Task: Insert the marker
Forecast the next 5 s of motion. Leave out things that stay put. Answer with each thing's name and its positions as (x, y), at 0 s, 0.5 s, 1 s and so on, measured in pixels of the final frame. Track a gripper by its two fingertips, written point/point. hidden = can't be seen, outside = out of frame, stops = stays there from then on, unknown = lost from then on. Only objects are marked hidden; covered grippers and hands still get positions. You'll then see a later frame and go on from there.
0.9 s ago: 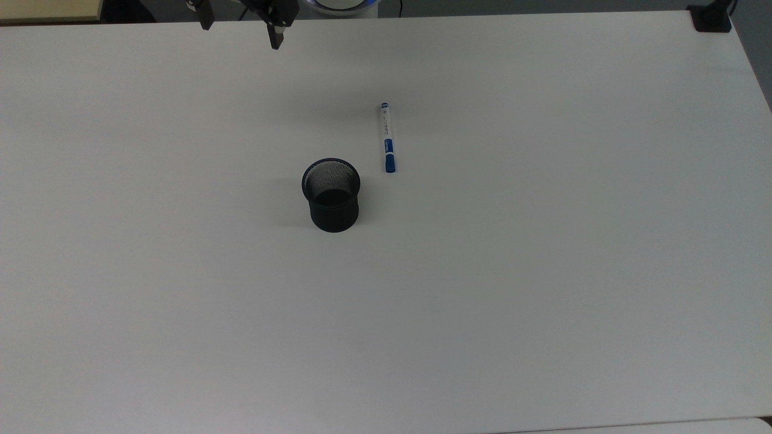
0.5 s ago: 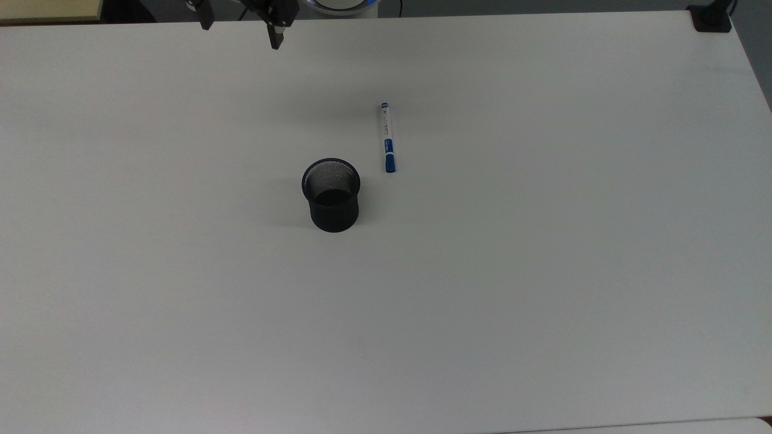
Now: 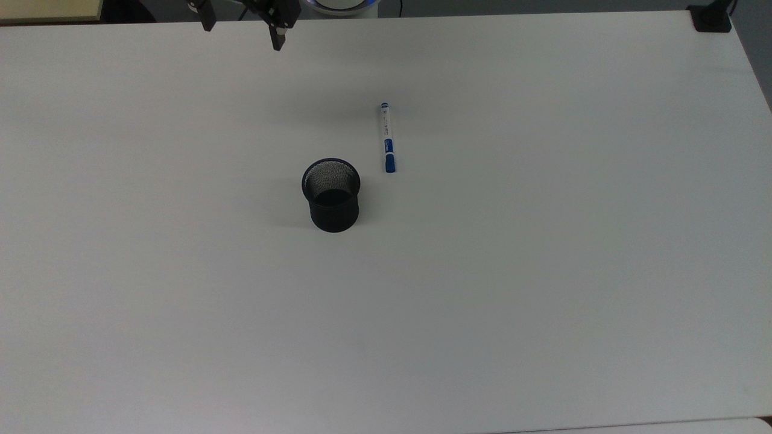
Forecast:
blue and white marker: (387, 137) (387, 137) (387, 137) (387, 137) (387, 137) hidden hidden hidden hidden (378, 123) (356, 124)
gripper: (215, 32)/(277, 48) (256, 67)/(317, 78) (308, 104)/(366, 110) (344, 133)/(394, 135) (365, 149)/(404, 149) (384, 154)/(393, 154) (386, 154)/(394, 154) (382, 157)/(399, 157) (387, 157)/(396, 157) (383, 153)/(392, 153) (356, 126)/(366, 126)

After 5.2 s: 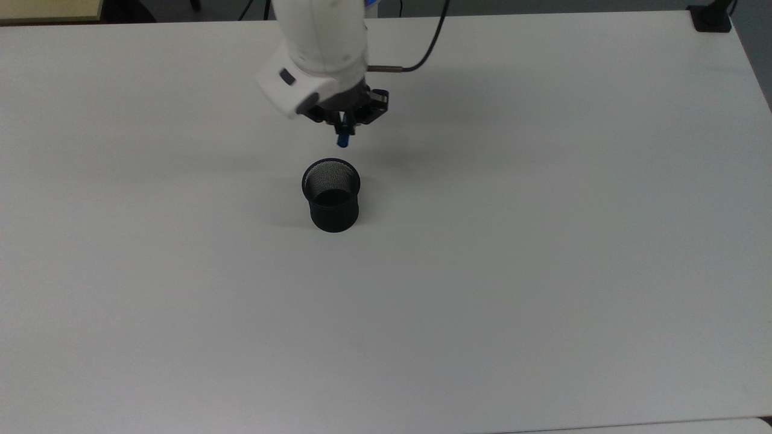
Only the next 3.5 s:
blue and white marker: (344, 124) (307, 157) (312, 186) (320, 195) (335, 198) stops
gripper: (340, 131)/(350, 131) (295, 161)/(306, 162) (306, 192)/(316, 194) (308, 200)/(318, 202) (294, 191)/(340, 201) (284, 131)/(342, 142) (267, 67)/(329, 76) (237, 55)/(300, 66)

